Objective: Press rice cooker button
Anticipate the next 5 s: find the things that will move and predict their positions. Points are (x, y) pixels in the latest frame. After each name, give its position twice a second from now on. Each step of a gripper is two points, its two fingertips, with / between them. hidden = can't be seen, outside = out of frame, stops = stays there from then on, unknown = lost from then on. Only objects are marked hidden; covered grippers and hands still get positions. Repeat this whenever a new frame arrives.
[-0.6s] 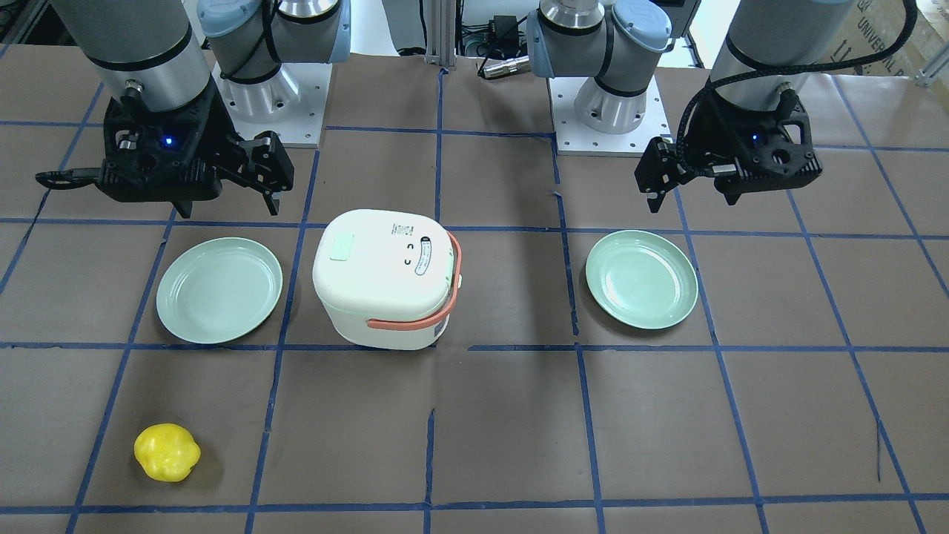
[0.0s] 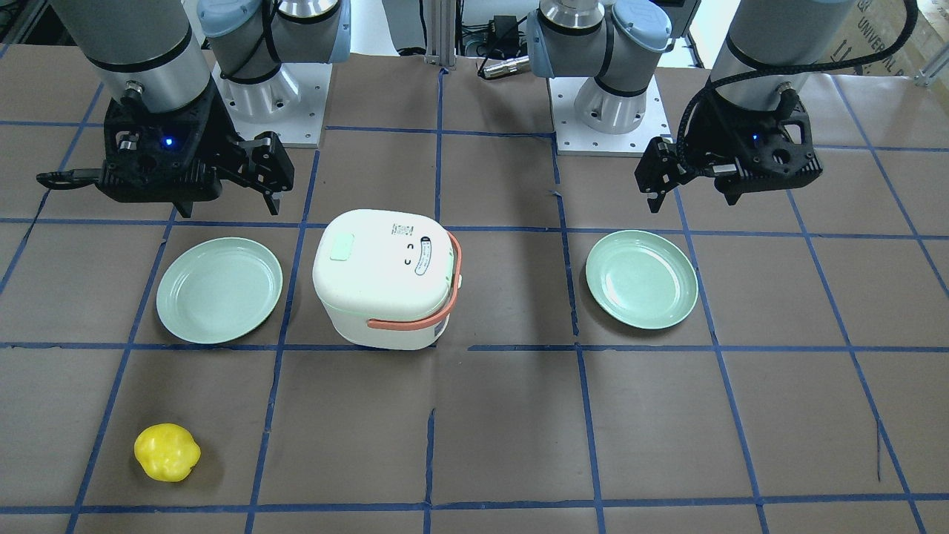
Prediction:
robot's right gripper: (275, 208)/(194, 210) (276, 203)/(196, 204) (276, 202)/(197, 204) (276, 203)/(198, 205) (282, 200)/(242, 202) (296, 202)/(291, 202) (336, 223)/(331, 223) (343, 235)/(339, 235) (344, 243)/(340, 243) stops

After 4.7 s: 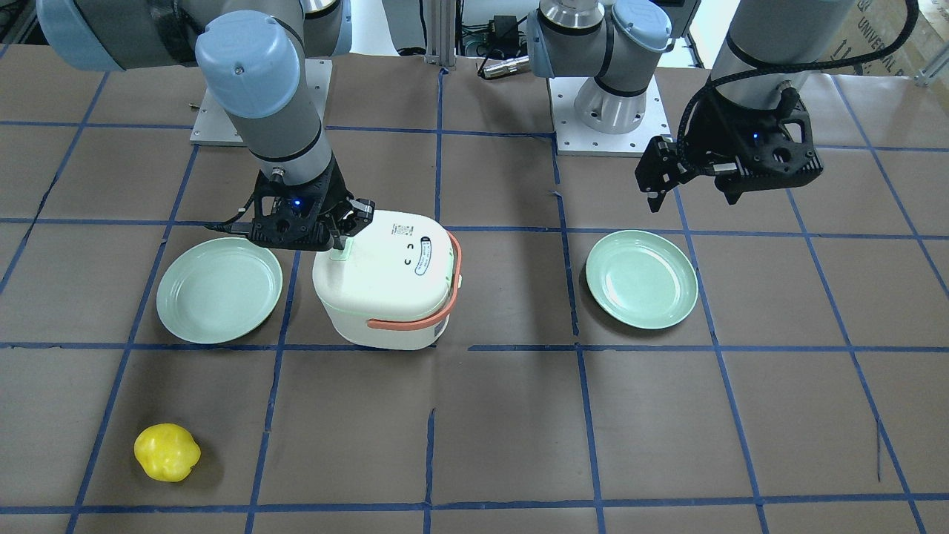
robot's right gripper: (340, 244)/(339, 244) (341, 245)/(340, 245) (342, 246)/(340, 246) (343, 248)/(341, 248) (344, 246)/(338, 246) (317, 223)/(295, 222) (271, 200)/(196, 196) stops

